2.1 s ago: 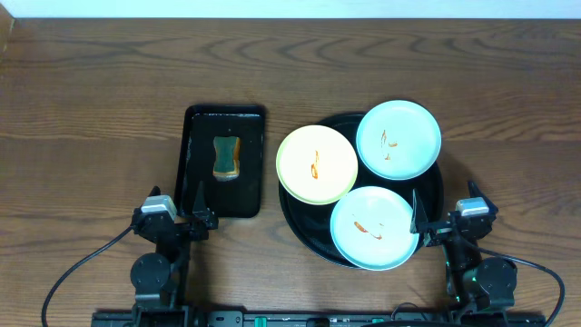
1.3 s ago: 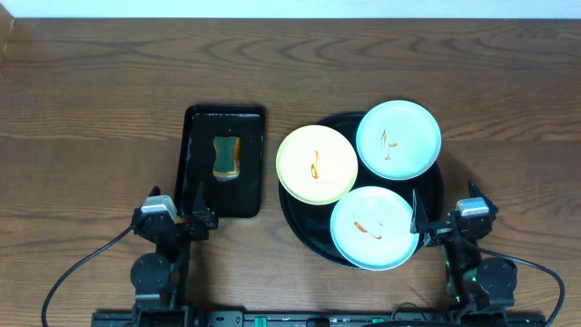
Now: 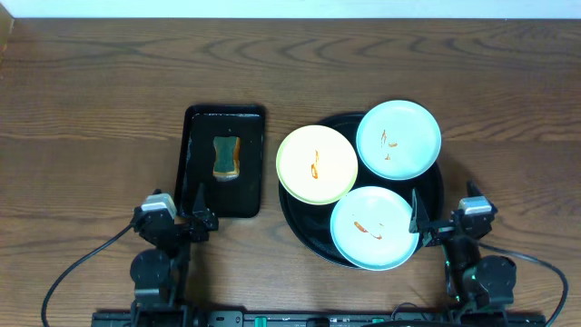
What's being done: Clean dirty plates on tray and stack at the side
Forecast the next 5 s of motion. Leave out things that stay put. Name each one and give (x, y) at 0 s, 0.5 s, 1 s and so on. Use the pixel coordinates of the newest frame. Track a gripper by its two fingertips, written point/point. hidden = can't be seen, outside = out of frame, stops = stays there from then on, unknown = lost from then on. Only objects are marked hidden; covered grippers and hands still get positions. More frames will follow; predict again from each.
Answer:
green and orange sponge: (226, 157) (226, 157) (226, 157) (226, 157) (226, 157) (226, 158) (226, 156) (224, 147) (225, 149) (225, 151) (218, 133)
robot's left gripper: (161, 193)/(202, 187) (160, 187)/(202, 177) (165, 189)/(207, 177) (167, 147)/(207, 137) (198, 148)/(227, 142) (217, 154)/(238, 151) (227, 156)/(229, 156) (223, 147)/(224, 147) (226, 165)/(228, 165) (224, 154)/(225, 153) (216, 131)/(218, 131)
robot's right gripper: (415, 191)/(464, 185) (415, 189)/(463, 186) (399, 196)/(442, 192) (396, 202)/(429, 201) (398, 200)/(426, 200) (399, 200)/(426, 199) (399, 200)/(426, 199) (398, 200)/(426, 199) (398, 200)/(426, 199) (398, 200)/(427, 199) (398, 195)/(426, 194)

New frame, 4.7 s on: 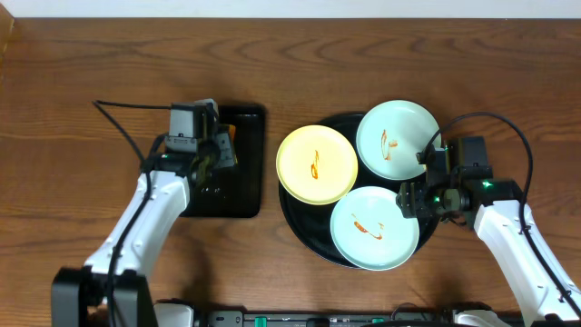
green and orange sponge: (222, 145) (215, 125) (207, 112) (202, 106) (202, 110) (203, 114) (205, 118) (212, 133) (221, 159) (228, 173) (271, 168)
yellow plate: (317, 164) (317, 164) (317, 164) (317, 164) (317, 164) (315, 155) stops
robot's left gripper: (221, 144)/(223, 144) (213, 120)/(215, 120) (203, 107)/(205, 107) (199, 105)/(201, 105) (200, 111)/(202, 110) (200, 114)/(202, 114) (201, 119)/(203, 119) (207, 132)/(209, 132) (219, 160)/(221, 160) (222, 174)/(224, 173) (264, 160)/(266, 160)
robot's right gripper: (398, 200)/(427, 199) (398, 193)/(426, 192) (401, 193)/(420, 192) (401, 202)/(415, 201) (403, 215)/(412, 215) (406, 216)/(406, 216) stops

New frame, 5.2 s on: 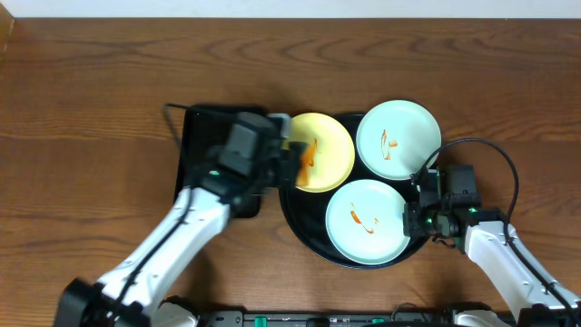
green and orange sponge: (298, 164) (358, 203) (380, 228) (352, 211) (340, 193) (270, 173) (236, 163) stops
light blue plate: (368, 222) (368, 222) (368, 222) (367, 221) (367, 221) (360, 222) (372, 195) (377, 179) (395, 165) (432, 153) (469, 142)
robot's left gripper: (300, 163)/(301, 163) (364, 203)/(366, 203) (380, 231)/(382, 231) (345, 202)/(347, 202) (333, 192)/(335, 192) (267, 173)/(269, 173) (234, 162)/(236, 161) stops
robot's right gripper: (406, 216)/(406, 216) (406, 216)/(406, 216) (406, 216)/(406, 216) (406, 216)/(406, 216) (406, 216)/(406, 216) (397, 213)/(397, 213) (415, 185)/(415, 185) (415, 171)/(415, 171) (417, 157)/(417, 157) (437, 162)/(437, 162) (513, 163)/(513, 163)

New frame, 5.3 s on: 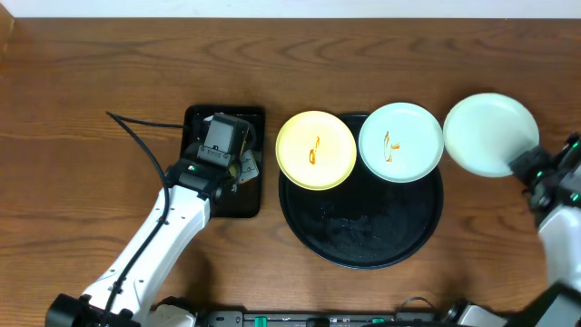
green and orange sponge: (236, 163) (236, 163) (236, 163) (236, 163) (236, 163) (244, 161) (285, 160) (325, 183) (300, 177) (275, 171) (245, 163)
light blue plate: (491, 134) (489, 141) (488, 147) stops
yellow plate: (316, 150) (316, 150) (316, 150) (316, 150) (314, 156) (308, 182) (322, 195) (322, 195) (323, 193) (323, 191) (325, 184)
robot's left gripper: (234, 162)/(236, 161) (234, 163)/(235, 163) (234, 163)/(235, 163) (234, 163)/(235, 163) (234, 163)/(235, 163) (235, 162)/(237, 161) (284, 161)/(286, 161) (333, 190)/(334, 190) (323, 194)/(325, 194) (299, 176)/(301, 176) (238, 162)/(240, 162)
robot's right gripper: (530, 156)/(530, 156) (527, 169)/(527, 169) (475, 143)/(486, 151) (367, 164)/(381, 167) (338, 174)/(350, 177) (344, 189)/(344, 189) (362, 200)/(362, 200) (362, 200)/(362, 200) (364, 200)/(364, 200) (364, 200)/(364, 200) (365, 176)/(365, 176)

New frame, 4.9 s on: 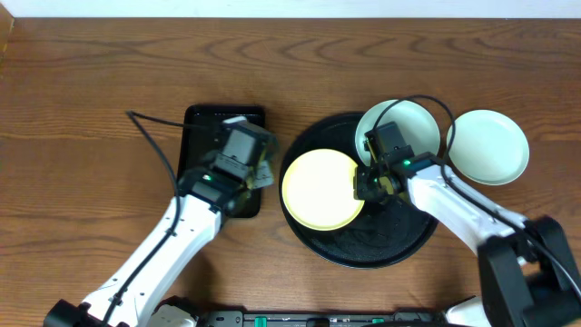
green and orange sponge: (254, 166) (240, 163) (239, 163) (239, 163) (239, 163) (239, 163) (239, 163) (239, 163) (239, 163) (255, 159) (314, 181)
yellow plate: (323, 189) (360, 152) (375, 146) (421, 129) (452, 133) (477, 143) (488, 147) stops
light blue plate: (398, 139) (398, 139) (398, 139) (398, 139) (398, 139) (398, 139) (398, 139) (395, 139) (385, 155) (357, 179) (341, 187)
robot's left gripper: (246, 163)/(248, 163) (234, 162)/(236, 161) (234, 162)/(236, 161) (234, 162)/(236, 161) (234, 162)/(236, 161) (234, 162)/(236, 161) (234, 162)/(236, 161) (234, 162)/(236, 161) (234, 162)/(236, 161) (260, 155)/(262, 154) (325, 177)/(327, 177)
robot's right gripper: (362, 186)/(362, 186) (405, 138)/(405, 138) (410, 131)/(410, 131) (464, 129)/(464, 129) (528, 155)/(528, 155) (522, 143)/(533, 154) (452, 140)/(466, 147) (420, 154)/(433, 158) (422, 170)/(422, 170) (392, 183)/(392, 183) (372, 191)/(372, 191)

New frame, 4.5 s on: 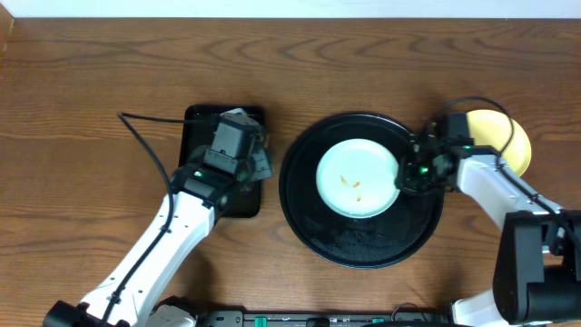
green and orange sponge: (251, 158) (310, 179) (333, 189) (322, 186) (288, 173) (249, 163) (246, 162) (243, 161) (242, 159) (242, 157) (229, 155)
light blue plate: (358, 178) (342, 187) (333, 189) (332, 187) (334, 183) (340, 172) (354, 158) (368, 144) (391, 133) (433, 130) (492, 126)
robot's left gripper: (256, 156)/(258, 155) (322, 174)/(323, 174) (342, 204)/(344, 204) (306, 182)/(307, 182) (275, 167)/(277, 167) (234, 160)/(236, 159) (227, 159)/(229, 158) (228, 162)/(230, 162) (228, 162)/(230, 162) (231, 155)/(233, 155) (220, 153)/(221, 153)
robot's right gripper: (395, 182)/(395, 182) (372, 191)/(372, 191) (372, 191)/(372, 191) (371, 192)/(371, 192) (373, 189)/(373, 189) (382, 165)/(382, 165) (407, 139)/(407, 139) (398, 129)/(398, 129) (411, 126)/(411, 126) (471, 135)/(471, 135) (539, 148)/(539, 148)

